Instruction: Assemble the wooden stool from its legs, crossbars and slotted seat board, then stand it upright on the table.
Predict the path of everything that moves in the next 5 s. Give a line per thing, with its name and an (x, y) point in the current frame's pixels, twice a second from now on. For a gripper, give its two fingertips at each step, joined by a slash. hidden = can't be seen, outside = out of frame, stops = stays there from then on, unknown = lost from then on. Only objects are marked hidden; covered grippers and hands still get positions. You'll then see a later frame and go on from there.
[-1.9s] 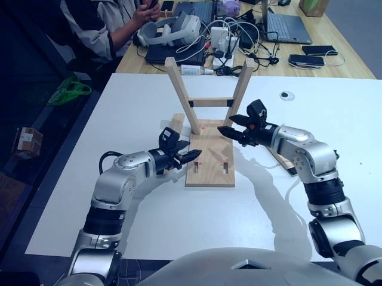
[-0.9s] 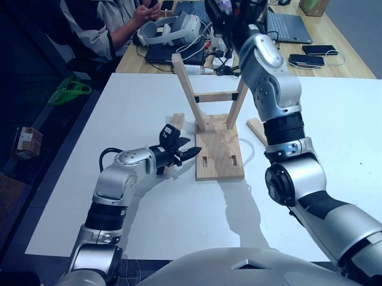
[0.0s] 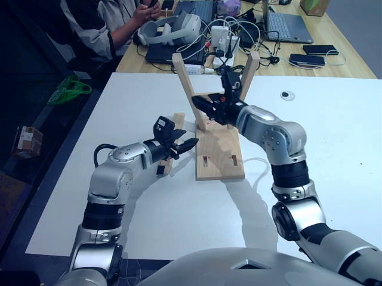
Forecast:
wooden seat board with two attached legs and crossbar: (218, 125) (217, 125) (217, 125) (224, 124) (231, 124) stops
short wooden crossbar with black ends: hidden (289, 148) (289, 148) (289, 148) (290, 148) (290, 148) (289, 148) (288, 148) (287, 149) (286, 150) (302, 76)
left gripper: (199, 139)/(186, 131) (198, 157)/(187, 148) (215, 179)/(207, 167) (220, 158)/(210, 145) (215, 132)/(203, 121) (195, 134)/(182, 125) (178, 145)/(164, 137) (175, 147)/(161, 141) (177, 144)/(163, 139) (179, 140)/(164, 137) (143, 55)/(164, 57)
right gripper: (192, 98)/(208, 95) (224, 118)/(237, 114) (213, 74)/(228, 70) (213, 77)/(227, 70) (229, 84)/(238, 78) (247, 133)/(256, 127) (249, 171)/(258, 164) (255, 168)/(264, 161) (272, 162)/(281, 154) (286, 157)/(295, 150) (301, 93)/(312, 88)

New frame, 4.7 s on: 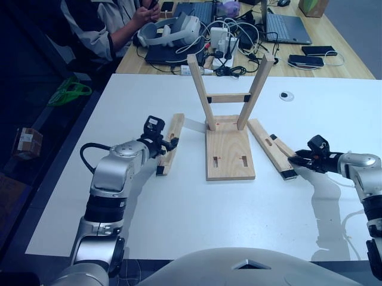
short wooden crossbar with black ends: (286, 150) (313, 27) (242, 25) (222, 67) (217, 75) (199, 84) (133, 68) (153, 112) (158, 118) (163, 125) (164, 128)
left gripper: (178, 138)/(164, 136) (119, 0)/(164, 5) (236, 10)/(237, 43) (232, 51)/(227, 62) (234, 82)/(230, 89) (208, 81)/(207, 86) (133, 53)/(137, 58) (152, 103)/(149, 106) (157, 110)/(153, 113) (164, 117)/(159, 118) (167, 120)/(161, 121)
right gripper: (288, 159)/(295, 152) (309, 50)/(324, 45) (239, 46)/(255, 38) (227, 88)/(239, 77) (226, 95)/(236, 83) (225, 98)/(235, 87) (234, 83)/(251, 76) (238, 95)/(250, 94) (235, 99)/(246, 96) (235, 102)/(247, 99) (236, 101)/(248, 98)

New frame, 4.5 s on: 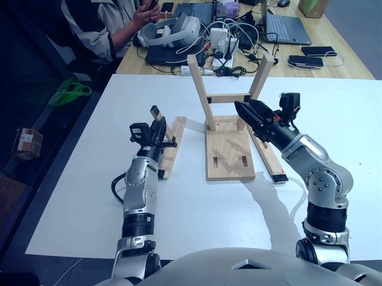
short wooden crossbar with black ends: (163, 125) (164, 128) (166, 131) (168, 131) (171, 129) (172, 128) (168, 126) (189, 135) (190, 133) (188, 133) (206, 141)
slotted wooden leg with black tip: (172, 147) (171, 151) (170, 155) (170, 155) (171, 152) (171, 152) (168, 151) (189, 160) (187, 157) (187, 157) (190, 157)
left gripper: (164, 117)/(159, 118) (167, 120)/(161, 121) (169, 124)/(163, 124) (171, 122)/(165, 121) (174, 116)/(166, 113) (175, 157)/(165, 150) (162, 156)/(150, 151) (183, 163)/(171, 159) (198, 105)/(184, 100) (167, 77)/(152, 74) (184, 111)/(171, 105)

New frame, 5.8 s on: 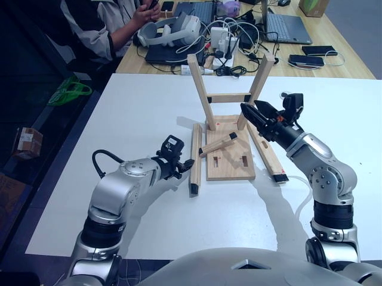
wooden seat board with two attached legs and crossbar: (230, 126) (231, 126) (236, 126) (242, 127) stops
short wooden crossbar with black ends: (218, 145) (218, 145) (219, 148) (212, 105) (214, 65) (272, 99) (271, 99) (280, 112) (279, 112) (271, 96) (264, 109)
slotted wooden leg with black tip: (196, 159) (195, 158) (195, 157) (187, 115) (189, 78) (244, 101) (244, 100) (250, 109) (252, 111) (262, 100) (272, 111)
left gripper: (194, 160)/(181, 154) (196, 162)/(184, 157) (197, 163)/(187, 160) (183, 129)/(175, 127) (180, 99)/(171, 98) (228, 121)/(219, 116) (227, 120)/(218, 115) (234, 128)/(224, 122) (237, 123)/(230, 116) (224, 119)/(214, 112) (209, 115)/(198, 111)
right gripper: (241, 104)/(254, 101) (240, 105)/(253, 102) (239, 107)/(252, 103) (254, 97)/(265, 96) (269, 87)/(277, 87) (267, 87)/(275, 83) (266, 87)/(273, 83) (272, 78)/(275, 84) (273, 76)/(276, 83) (281, 71)/(281, 78) (285, 88)/(287, 91)

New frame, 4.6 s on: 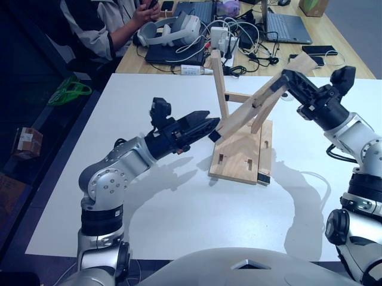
wooden seat board with two attached legs and crossbar: (242, 127) (242, 127) (242, 127) (242, 127) (246, 125) (252, 123) (252, 122) (241, 121) (211, 122) (202, 122) (201, 122)
short wooden crossbar with black ends: (269, 92) (263, 113) (261, 125) (264, 125) (263, 128) (267, 141) (268, 144) (259, 143) (233, 145) (226, 144) (223, 143)
slotted wooden leg with black tip: (264, 98) (274, 115) (281, 127) (286, 130) (291, 126) (300, 125) (302, 126) (292, 124) (261, 124) (252, 121) (250, 120)
slotted wooden leg with black tip: (265, 152) (265, 152) (265, 152) (265, 152) (271, 152) (282, 150) (284, 150) (282, 149) stops
left gripper: (220, 119)/(210, 111) (206, 114)/(195, 110) (195, 111)/(183, 110) (190, 111)/(177, 111) (189, 110)/(177, 111) (186, 105)/(174, 106) (195, 118)/(181, 114) (205, 133)/(195, 121) (204, 147)/(196, 132) (211, 159)/(202, 145) (210, 161)/(205, 153)
right gripper: (282, 70)/(282, 77) (285, 92)/(289, 95) (290, 106)/(296, 107) (295, 108)/(301, 108) (295, 105)/(302, 104) (304, 108)/(315, 107) (305, 111)/(317, 110) (294, 111)/(305, 109) (261, 112)/(274, 111) (251, 109)/(263, 107) (249, 109)/(262, 107)

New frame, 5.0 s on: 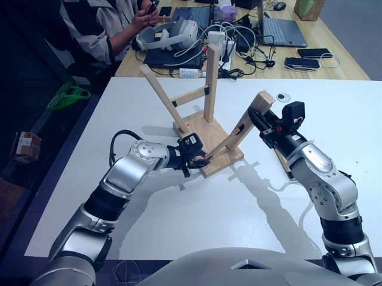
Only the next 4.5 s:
short wooden crossbar with black ends: (223, 143) (221, 143) (216, 140) (212, 142) (213, 143) (216, 142) (217, 141) (217, 141) (218, 140) (220, 137)
slotted wooden leg with black tip: (250, 120) (247, 121) (245, 121) (245, 120) (244, 119) (245, 118) (247, 116) (247, 116) (248, 115) (251, 111)
left gripper: (210, 161)/(205, 153) (209, 158)/(205, 152) (204, 150)/(201, 146) (210, 122)/(208, 118) (206, 115)/(204, 112) (194, 126)/(192, 124) (193, 131)/(191, 129) stops
right gripper: (249, 109)/(262, 107) (245, 109)/(259, 108) (243, 110)/(257, 108) (243, 109)/(257, 107) (242, 109)/(258, 107) (240, 126)/(256, 120) (231, 155)/(245, 144) (219, 158)/(228, 149) (215, 151)/(224, 144) (214, 156)/(231, 145)

